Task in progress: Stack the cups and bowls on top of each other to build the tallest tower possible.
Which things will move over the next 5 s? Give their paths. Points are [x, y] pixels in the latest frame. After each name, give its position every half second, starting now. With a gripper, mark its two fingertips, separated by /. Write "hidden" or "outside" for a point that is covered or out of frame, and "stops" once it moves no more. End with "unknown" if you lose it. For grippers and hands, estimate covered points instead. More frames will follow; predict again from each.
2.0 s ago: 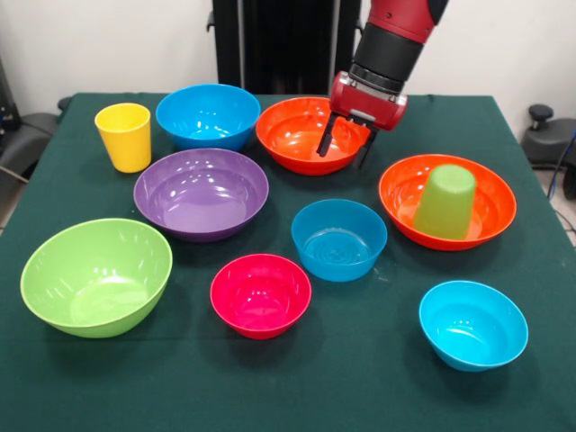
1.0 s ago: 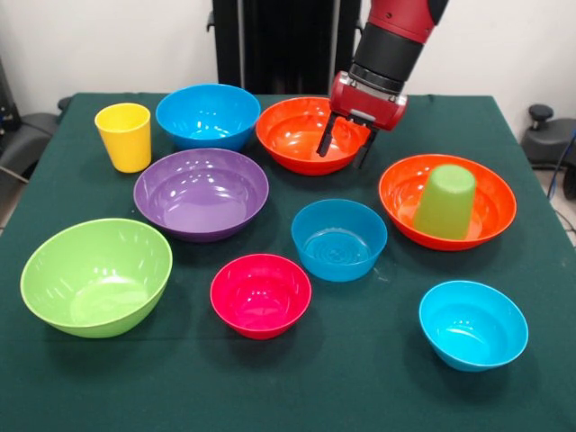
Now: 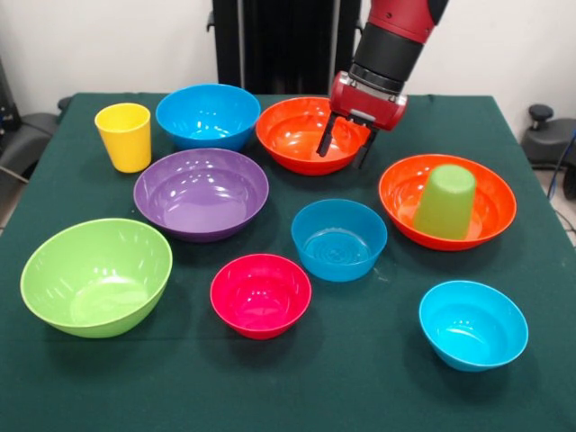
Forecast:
orange bowl: [314, 136] [314, 136] [312, 134] [311, 131] [310, 131] [310, 131] [310, 131] [310, 131] [310, 131] [290, 129] [284, 133]
large blue bowl: [208, 121] [208, 120] [207, 120] [205, 119] [204, 119] [204, 119] [204, 119] [204, 119] [204, 119] [183, 119] [177, 122]
yellow cup: [125, 137] [125, 137] [125, 137] [125, 137] [125, 137] [125, 137] [125, 137] [125, 137] [125, 137] [107, 135] [66, 146]
gripper: [357, 170]/[331, 160] [355, 170]/[329, 161] [349, 175]/[323, 165] [345, 177]/[320, 167] [343, 179]/[318, 170] [343, 180]/[318, 170] [343, 181]/[318, 171] [342, 181]/[318, 171] [342, 181]/[318, 172] [334, 180]/[322, 175] [328, 180]/[321, 177]

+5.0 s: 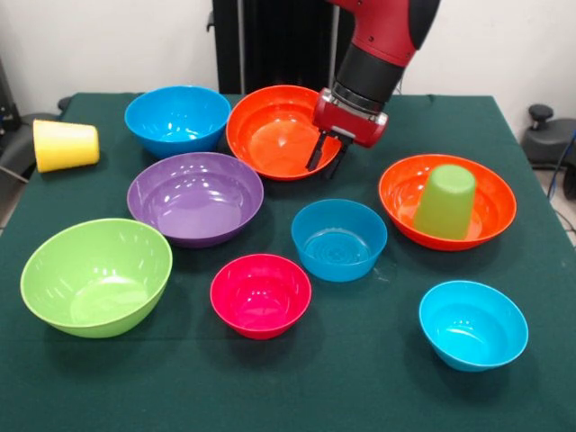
orange bowl: [284, 133] [284, 133] [284, 133] [284, 133] [284, 133] [285, 134] [295, 132] [301, 134] [307, 132] [332, 104] [334, 92]
yellow cup: [66, 146] [66, 134] [66, 134] [65, 140] stops
gripper: [328, 180]/[321, 177] [328, 180]/[321, 177] [328, 180]/[320, 177] [327, 180]/[320, 177] [327, 181]/[320, 178] [329, 177]/[324, 174] [341, 158]/[341, 158] [348, 157]/[348, 157] [357, 154]/[357, 154] [383, 127]/[383, 127] [386, 112]/[386, 112]

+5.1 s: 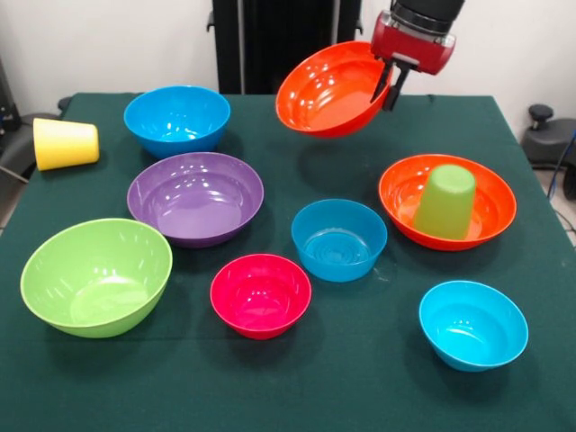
orange bowl: [334, 89] [353, 64] [369, 48] [377, 45] [385, 55] [397, 67] [414, 72] [426, 78] [434, 90] [442, 97] [451, 96]
gripper: [386, 111]/[386, 111] [405, 88]/[405, 88] [424, 59]/[424, 59] [429, 63]/[429, 63] [434, 79]/[434, 79] [449, 91]/[449, 91] [470, 95]/[470, 95] [484, 101]/[484, 101] [490, 117]/[490, 117] [500, 126]/[500, 126] [509, 122]/[509, 122]

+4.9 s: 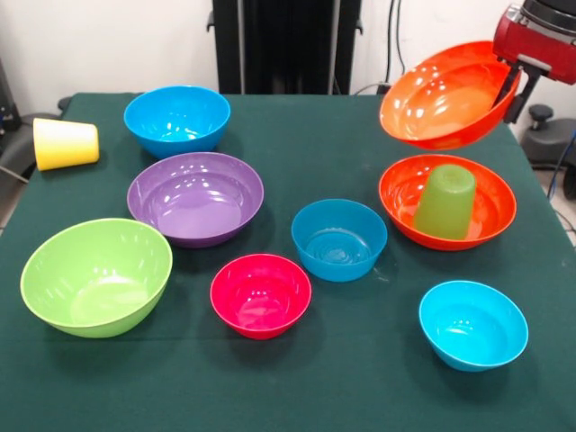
orange bowl: [450, 95] [455, 96] [440, 99] [424, 112] [425, 119] [421, 121] [420, 123] [431, 124] [444, 126] [445, 133] [444, 142]
gripper: [507, 122]/[507, 122] [513, 122]/[513, 122] [497, 127]/[497, 127] [478, 141]/[478, 141] [478, 151]/[478, 151] [475, 151]/[475, 151] [473, 153]/[473, 153] [489, 155]/[489, 155] [503, 159]/[503, 159] [501, 168]/[501, 168] [499, 178]/[499, 178]

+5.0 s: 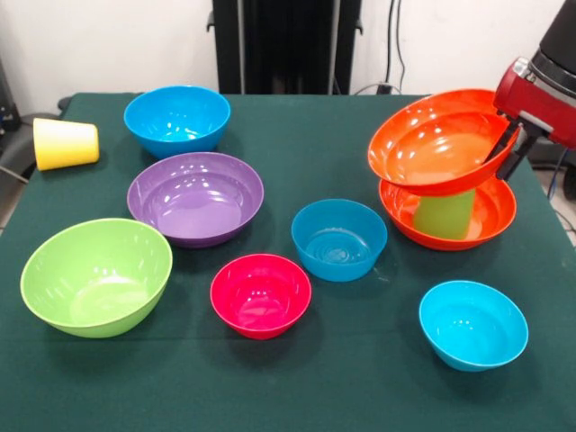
orange bowl: [444, 142] [442, 151] [436, 155] [436, 155] [436, 158] [441, 160] [460, 154] [481, 135] [483, 126] [479, 126] [476, 127]
orange bowl: [447, 203] [447, 203] [447, 203] [447, 203] [447, 203] [448, 203] [451, 204] [461, 204] stops
green cup: [445, 203] [445, 203] [445, 203] [445, 203] [445, 203] [449, 203] [461, 203] [471, 200] stops
gripper: [499, 178]/[499, 178] [497, 186]/[497, 186] [486, 192]/[486, 192] [489, 193]/[489, 193] [490, 198]/[490, 198] [491, 201]/[491, 201] [516, 193]/[516, 193] [535, 168]/[535, 168] [533, 156]/[533, 156] [528, 156]/[528, 156] [523, 159]/[523, 159]

